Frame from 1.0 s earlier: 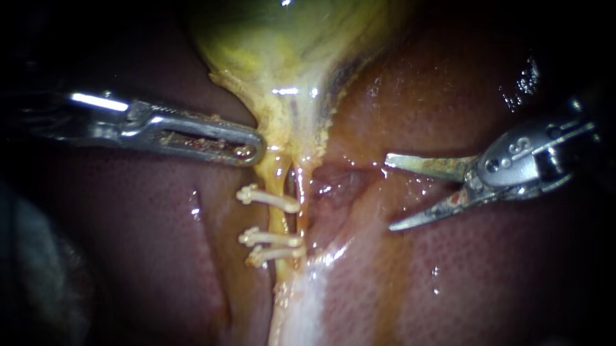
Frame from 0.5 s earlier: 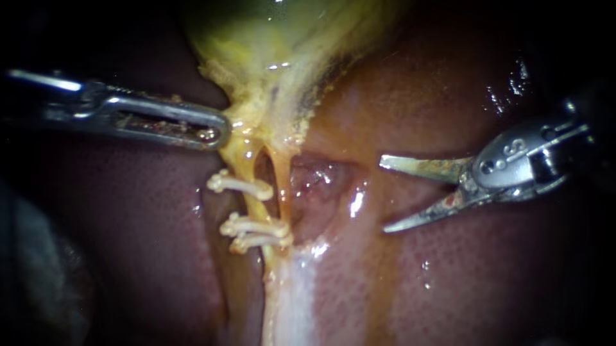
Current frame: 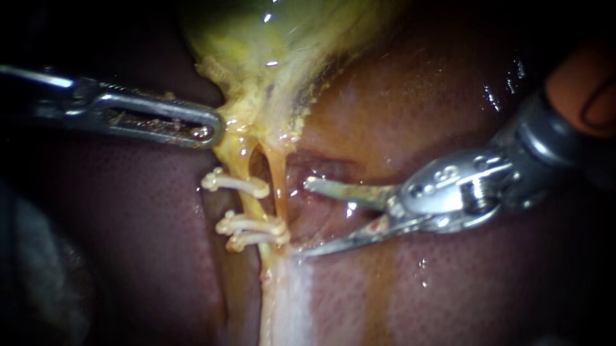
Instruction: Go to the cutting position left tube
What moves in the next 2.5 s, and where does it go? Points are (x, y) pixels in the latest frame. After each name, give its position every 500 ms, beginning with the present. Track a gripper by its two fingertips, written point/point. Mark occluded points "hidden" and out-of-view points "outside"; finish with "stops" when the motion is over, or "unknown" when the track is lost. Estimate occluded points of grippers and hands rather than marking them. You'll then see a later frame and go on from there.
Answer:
yellow duct with three white clips: (252, 204) (250, 205) (250, 206) (249, 207) (244, 209) (236, 211)
right gripper: (305, 183)/(299, 253) (256, 204)/(248, 263) (255, 187)/(239, 245) (252, 194)/(234, 249) (219, 200)/(193, 245) (168, 200)/(163, 251)

